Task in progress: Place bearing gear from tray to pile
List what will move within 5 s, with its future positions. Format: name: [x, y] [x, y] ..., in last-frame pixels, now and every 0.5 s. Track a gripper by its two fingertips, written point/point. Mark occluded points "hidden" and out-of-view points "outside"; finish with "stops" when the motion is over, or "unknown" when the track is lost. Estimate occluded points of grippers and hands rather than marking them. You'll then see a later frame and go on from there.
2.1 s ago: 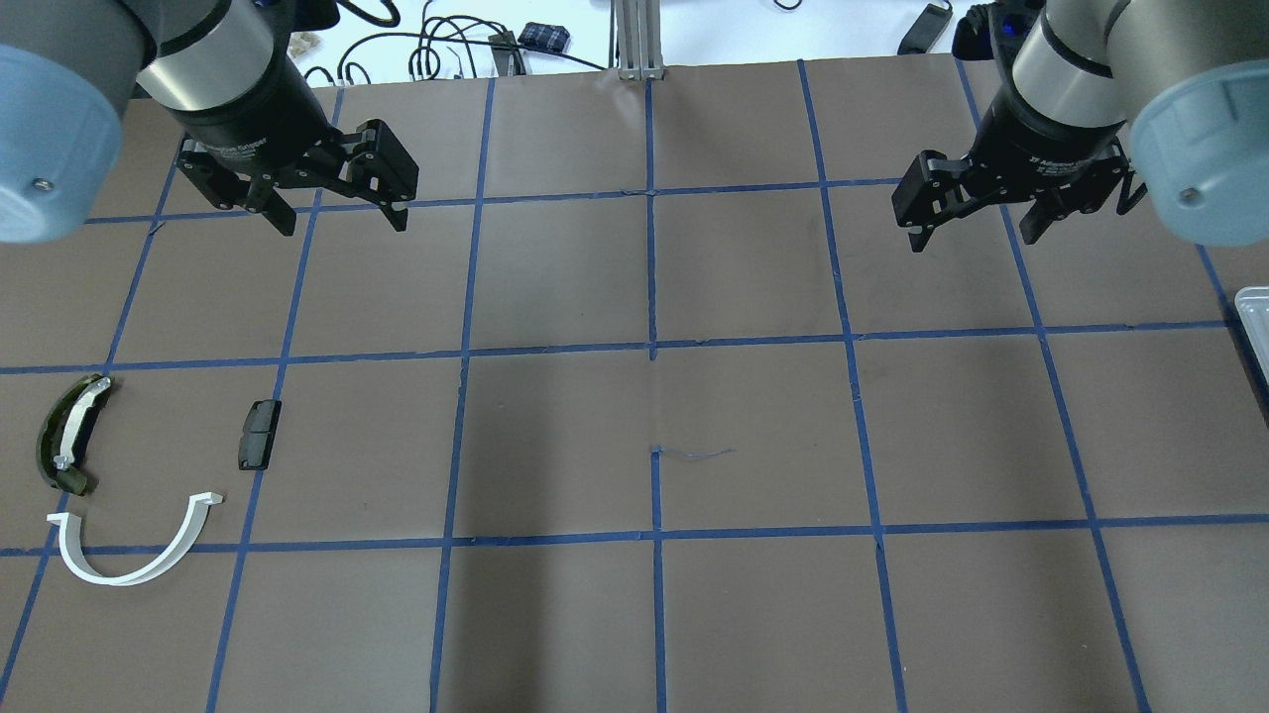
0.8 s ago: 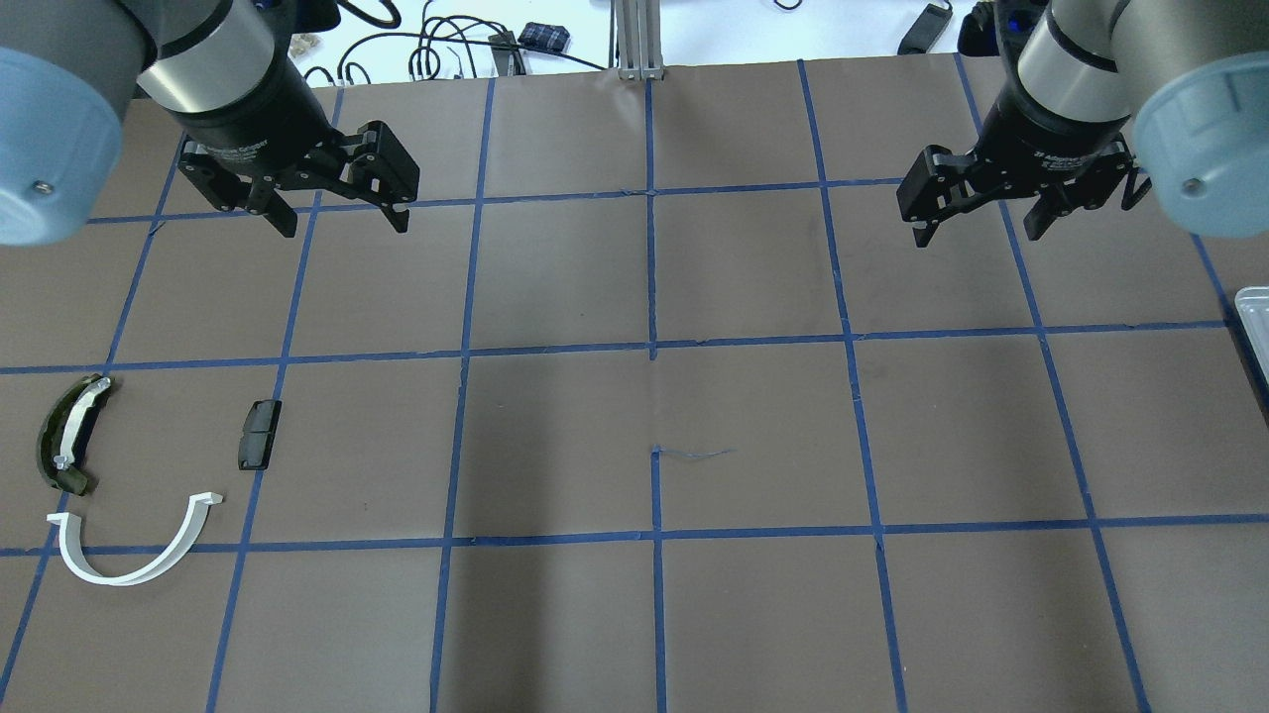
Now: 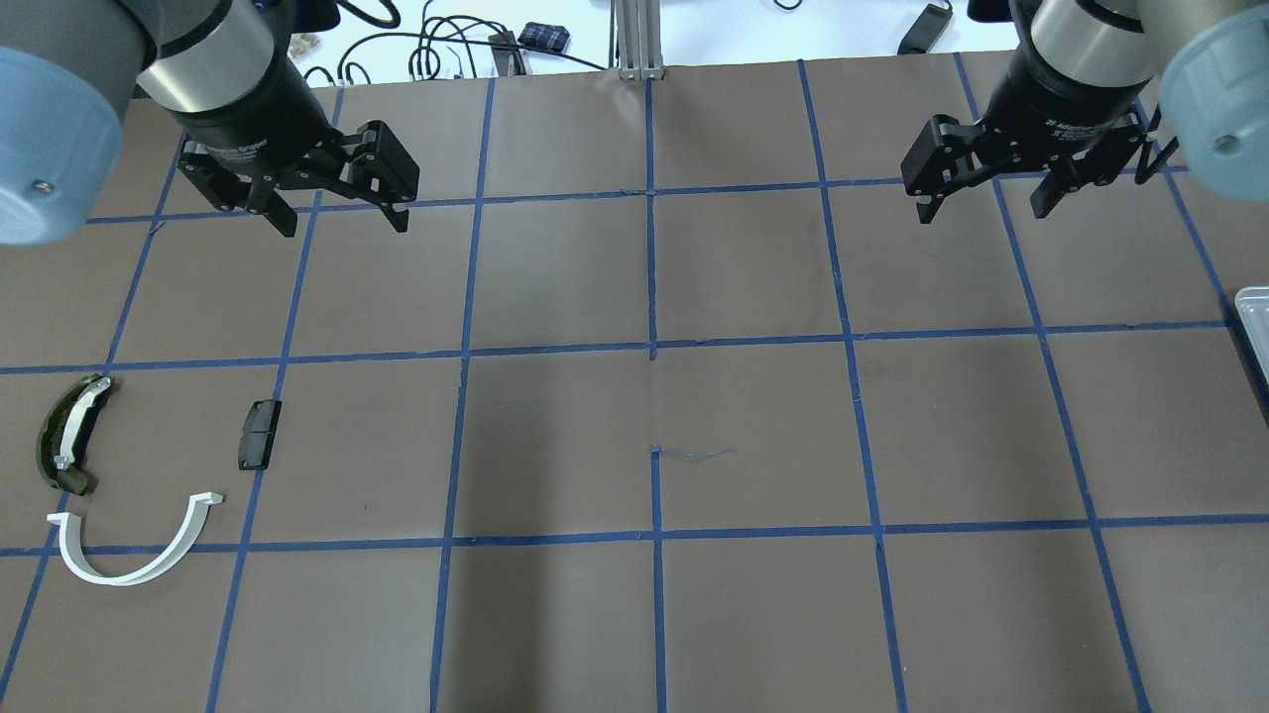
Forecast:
robot's right gripper: [928, 215]/[1034, 210] [1046, 215]/[1148, 202] [1214, 253]/outside outside outside outside outside outside outside outside outside

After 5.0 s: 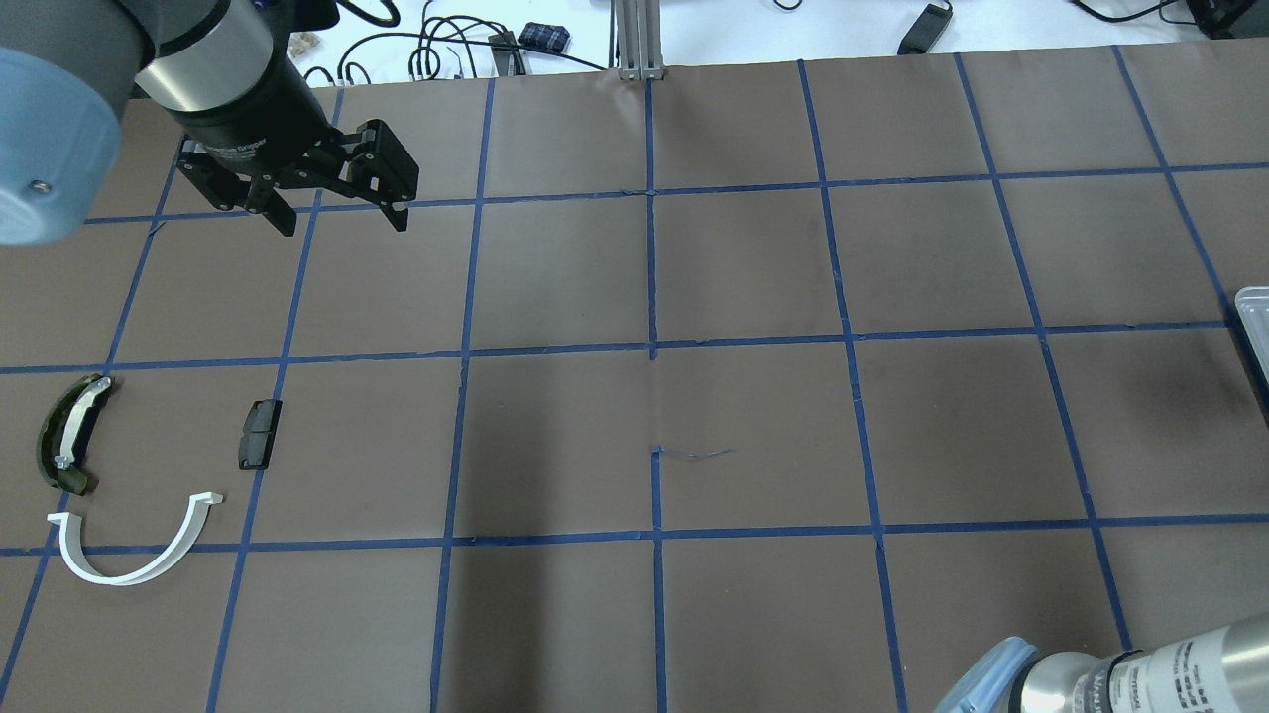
small black bearing gear: hidden [1158, 307] [1017, 295] [773, 322] [675, 365] [659, 371] stops
robot's left gripper: [298, 227]/[400, 222] [298, 227]/[400, 222] [297, 227]/[400, 222] [296, 225]/[399, 221] [298, 226]/[400, 221] [304, 227]/[405, 223] [334, 223]/[429, 215] [514, 255]/[594, 246] [615, 301]/[687, 290] [623, 339]/[691, 332] [628, 370]/[693, 365]
robot's right gripper: outside [1179, 310]/[1194, 299] [1009, 293]/[1028, 287] [772, 321]/[791, 319] [671, 367]/[689, 367] [656, 355]/[694, 355] [780, 278]/[856, 266] [953, 229]/[1031, 206] [1154, 236]/[1229, 205] outside outside

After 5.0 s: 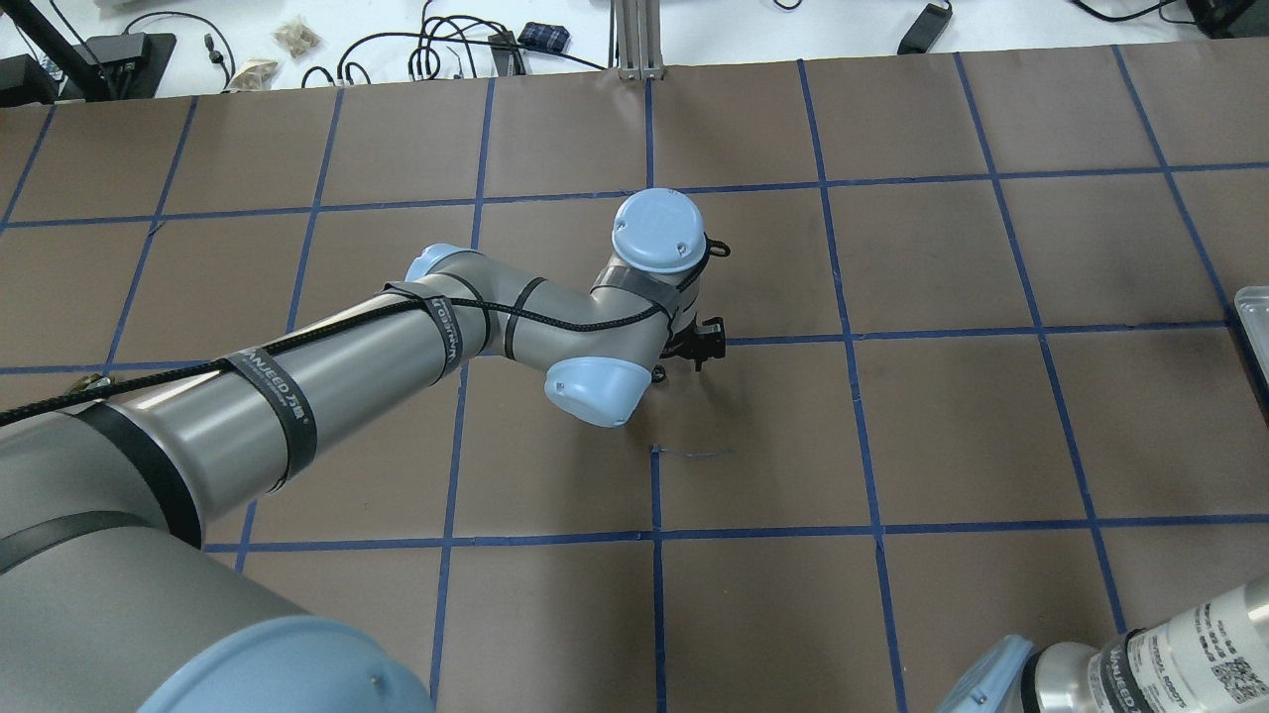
small black bearing gear: [656, 372] [656, 372] [637, 351] [510, 302] [258, 300] [181, 381] [177, 412] stops
small black bearing gear: hidden hidden hidden hidden hidden [1063, 222] [851, 262] [685, 324] [659, 337] stops
robot's left gripper: [628, 368]/[693, 362] [644, 368]/[674, 366] [632, 343]/[648, 342] [507, 292]/[523, 292] [258, 281]/[274, 285] [171, 375]/[185, 378] [173, 405]/[201, 409] [201, 340]/[258, 348] [280, 298]/[341, 305] [365, 296]/[433, 295] [512, 308]/[582, 297]
robot's right gripper: outside outside outside outside outside [1126, 232]/[1141, 224] [827, 250]/[846, 247] [678, 323]/[695, 323] [648, 328]/[670, 329] [723, 246]/[802, 242] [855, 229]/[951, 219]

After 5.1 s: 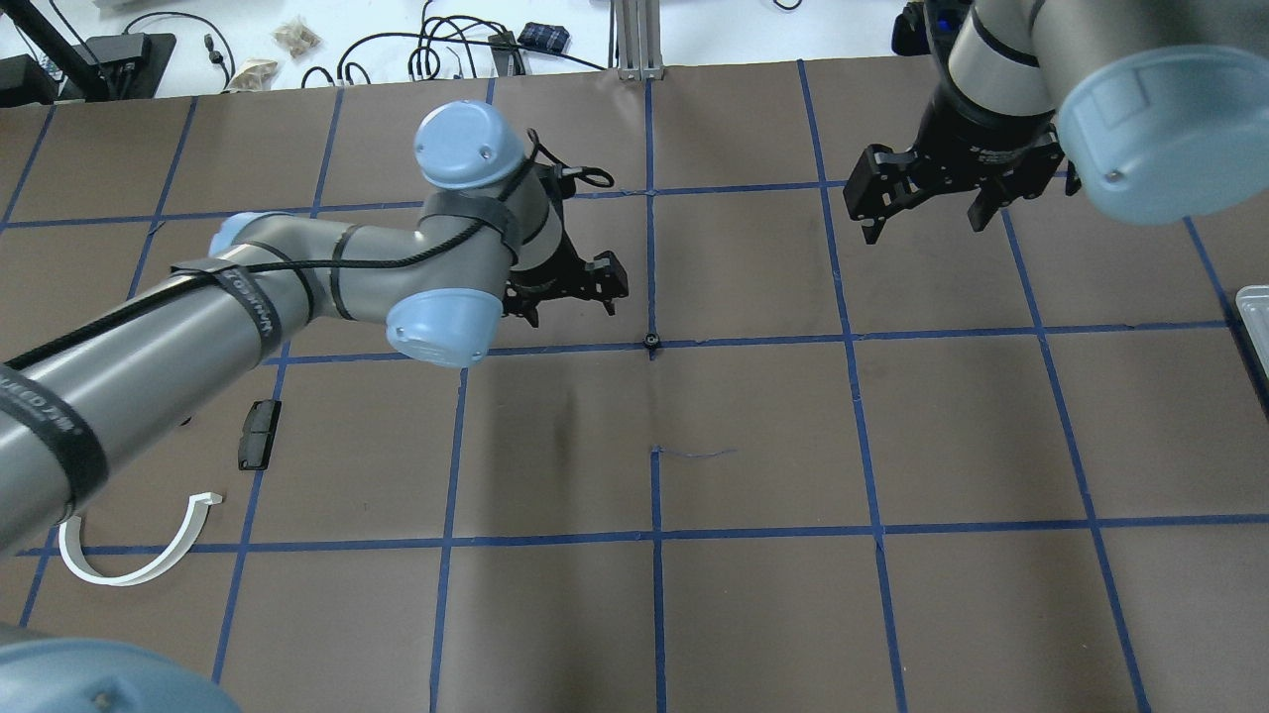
small black bearing gear: [652, 341] [652, 341] [652, 341] [613, 332] [537, 314] [462, 297] [278, 333] [200, 379] [200, 405] [202, 412] [202, 416]
robot's left gripper: [538, 318]/[608, 306] [612, 347]/[680, 336] [622, 340]/[684, 331] [631, 340]/[670, 335] [636, 338]/[654, 336] [490, 295]/[509, 296] [268, 331]/[285, 333] [182, 378]/[198, 379] [191, 402]/[208, 404] [192, 409]/[210, 411] [171, 391]/[211, 395]
robot's right gripper: [871, 236]/[969, 226] [890, 252]/[990, 239] stops

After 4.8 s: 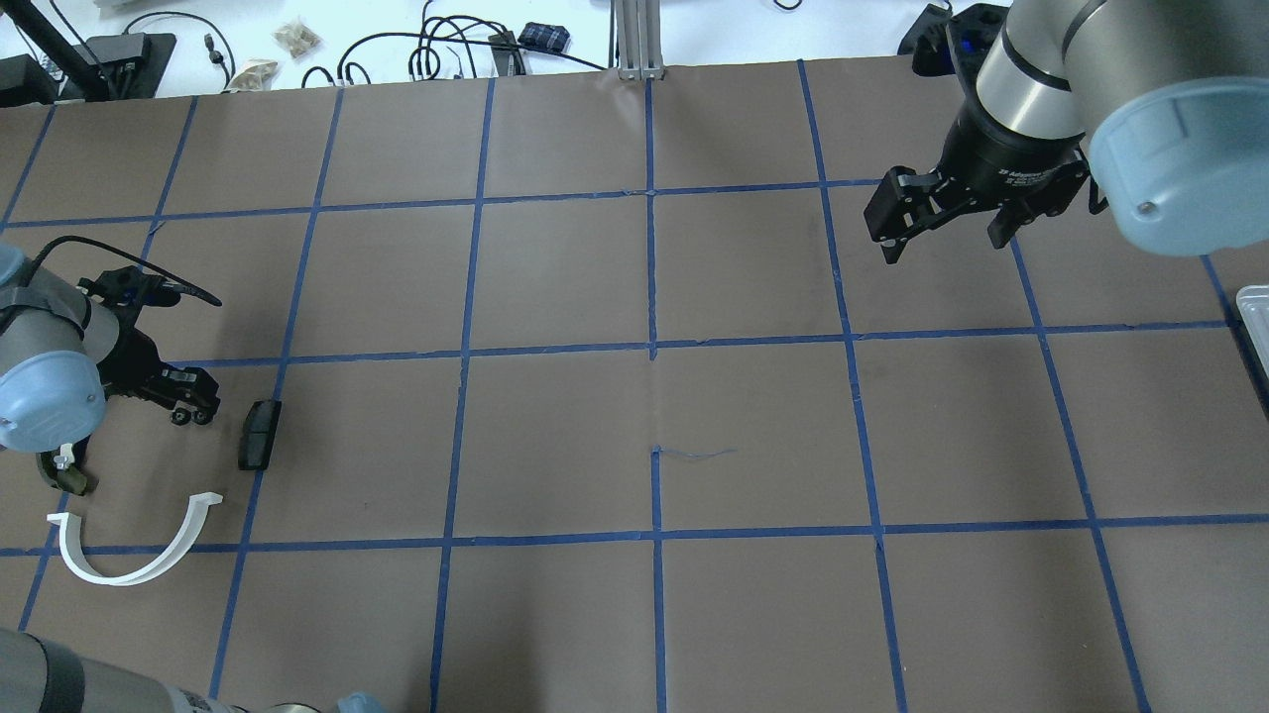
robot's left gripper: [184, 404]/[209, 407] [195, 342]/[246, 345] [292, 239]/[360, 239] [316, 224]/[406, 220] [302, 230]/[399, 225] [284, 225]/[387, 218] stops

